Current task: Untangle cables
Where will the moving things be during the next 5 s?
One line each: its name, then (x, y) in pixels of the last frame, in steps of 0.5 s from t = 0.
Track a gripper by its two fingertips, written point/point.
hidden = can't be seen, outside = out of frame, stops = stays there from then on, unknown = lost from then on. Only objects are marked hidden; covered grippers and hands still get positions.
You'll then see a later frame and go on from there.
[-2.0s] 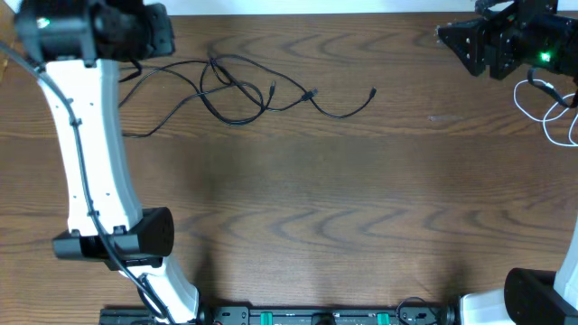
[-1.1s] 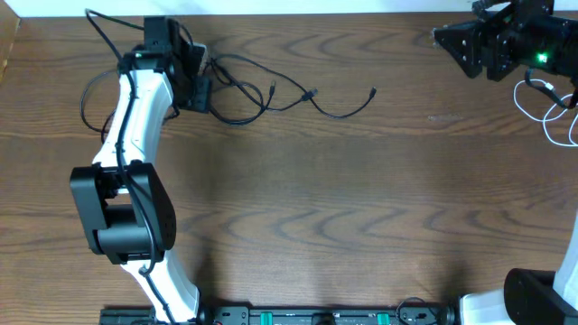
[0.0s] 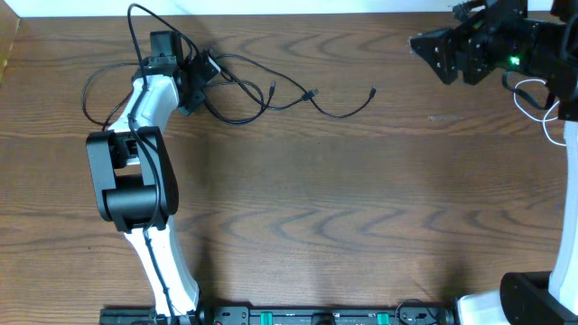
thick black cable: (222, 95) (222, 95) (222, 95) (223, 86) (239, 77) (256, 81) (267, 96) (272, 103) (276, 107) (291, 122) (294, 120)
thin black cable: (226, 88) (226, 88) (226, 88) (231, 85) (241, 84) (247, 98) (250, 120) (250, 130) (249, 136) (262, 155) (263, 154)
robot's left gripper: (179, 86)/(193, 100) (179, 76)/(190, 88) (181, 87)/(185, 92) (196, 80)/(197, 81) (204, 36)/(206, 38) (230, 5)/(232, 7) outside outside outside outside outside
robot's right gripper: (412, 43)/(449, 16) (392, 38)/(429, 10) (390, 37)/(429, 8) (392, 39)/(432, 9) (392, 49)/(439, 19) (377, 61)/(416, 39) (345, 84)/(378, 59) (331, 115)/(359, 92) (298, 81)/(329, 63) (276, 110)/(300, 101) (281, 137)/(303, 131)

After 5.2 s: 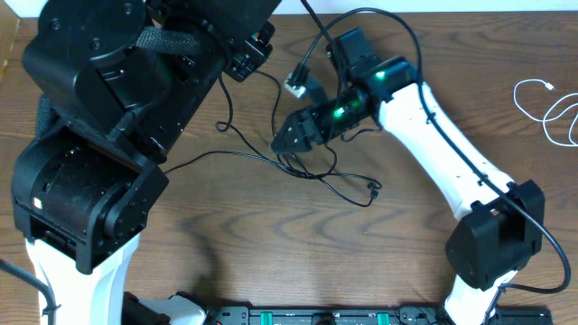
thick black cable: (294, 119) (295, 115) (300, 105) (289, 99) (239, 102) (173, 116) (169, 137) (249, 138) (256, 133) (263, 128) (258, 121)
thin black cable: (264, 153) (265, 149) (269, 141) (272, 132) (274, 126) (214, 133) (168, 155) (240, 164) (247, 162) (255, 161) (252, 153)
robot's right gripper: (273, 148)/(290, 141) (271, 157)/(271, 157) (285, 144)/(285, 144) (349, 83)/(349, 83) (437, 55)/(437, 55) (491, 47)/(492, 47) (382, 63)/(412, 60) (328, 88)/(359, 76) (315, 100)/(347, 90) (319, 101)/(352, 90) (320, 92)/(354, 78)

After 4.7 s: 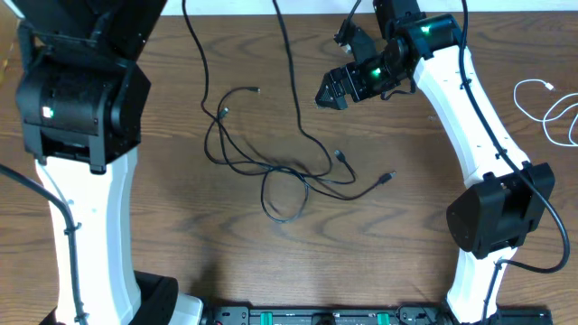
thick black cable: (266, 126) (253, 117) (260, 128) (264, 135) (270, 131) stops
thin black cable: (258, 161) (247, 148) (247, 151) stops
robot's left gripper: outside outside outside outside (206, 12)/(253, 24) (205, 50)/(253, 71) (248, 45)/(295, 93) (246, 48)/(293, 97) (251, 51)/(297, 98) (252, 51)/(299, 98) (259, 54)/(304, 102)
robot's right gripper: (318, 100)/(351, 89) (328, 88)/(363, 69) (331, 104)/(368, 83) (331, 107)/(367, 84) (335, 112)/(372, 88) (324, 130)/(359, 104) (308, 162)/(336, 143) (291, 188)/(312, 170) (287, 179)/(308, 158) (283, 182)/(301, 165) (267, 198)/(282, 179)

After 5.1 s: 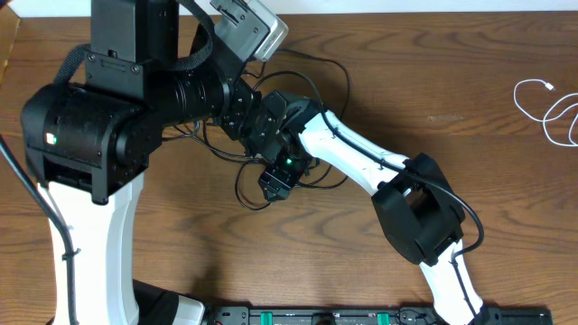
thick black cable: (273, 128) (273, 128) (273, 130) (279, 125) (291, 108) (305, 86) (317, 70) (328, 87) stops
thin black cable: (247, 153) (247, 153) (247, 155) (254, 149) (263, 132) (271, 109) (278, 94) (286, 105) stops
robot's left gripper: (260, 55)/(305, 103) (261, 59)/(305, 107) (261, 59)/(305, 107) (261, 59)/(305, 107) (257, 57)/(302, 103) (261, 47)/(306, 90) (264, 46)/(308, 87) (294, 47)/(328, 78) (300, 32)/(337, 75) stops
robot's right gripper: (268, 198)/(283, 178) (273, 199)/(283, 171) (278, 183)/(279, 181) (283, 174)/(283, 174) (313, 127)/(313, 127) (327, 67)/(327, 67) (359, 40)/(359, 40) (377, 6)/(379, 4) (359, 61)/(389, 41) (349, 125)/(373, 112) (346, 140)/(363, 126)

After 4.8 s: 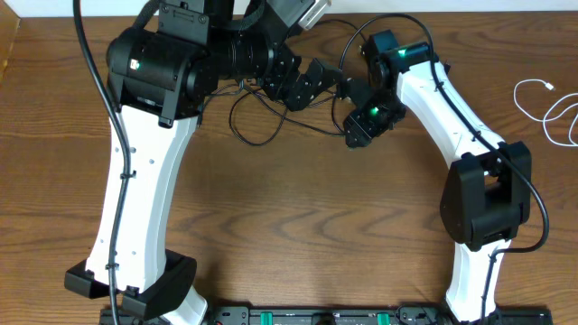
thick black cable: (329, 88) (329, 88) (329, 88) (329, 88) (329, 88) (328, 89) (328, 90) (327, 78) (325, 57) (328, 45) (332, 44)
thin black cable: (287, 107) (287, 107) (287, 107) (287, 107) (287, 107) (287, 107) (287, 107) (287, 101) (289, 91) (298, 92) (307, 97)
robot's left gripper: (303, 31)/(340, 76) (302, 32)/(338, 77) (292, 34)/(331, 83) (288, 36)/(328, 88) (288, 39)/(327, 90) (302, 47)/(340, 100) (296, 51)/(335, 108) (283, 49)/(326, 102) (282, 44)/(324, 83) (282, 49)/(321, 82) (297, 56)/(329, 83)
robot's right gripper: (349, 144)/(366, 132) (340, 125)/(359, 113) (329, 119)/(349, 108) (330, 123)/(346, 115) (330, 126)/(345, 119) (321, 127)/(333, 122) (324, 126)/(324, 126) (326, 87)/(326, 87) (335, 34)/(335, 34) outside outside

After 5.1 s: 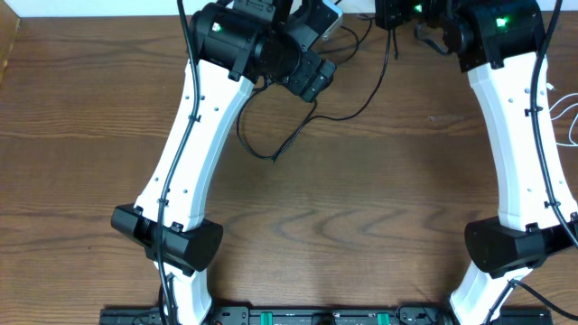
thick black cable: (332, 43) (336, 45) (339, 51) (340, 57) (327, 65) (332, 56) (343, 41) (291, 110) (293, 108) (302, 105) (315, 102)
thin black cable: (309, 97) (309, 97) (315, 102) (316, 102) (316, 99) (318, 97) (318, 97) (294, 101) (288, 104) stops
robot's left gripper: (298, 53)/(330, 80) (306, 47)/(333, 72) (318, 58)/(320, 60) (317, 60)/(318, 61) (285, 33)/(286, 35) (270, 28)/(271, 29) (207, 13)/(209, 14) (199, 12)/(207, 16) (214, 12)/(217, 13) outside outside
robot's right gripper: outside outside outside outside (430, 4)/(430, 4) (446, 11)/(446, 11) (452, 11)/(452, 11) (439, 11)/(439, 11) (405, 17)/(427, 11) (363, 56)/(392, 47) (320, 88)/(342, 76)

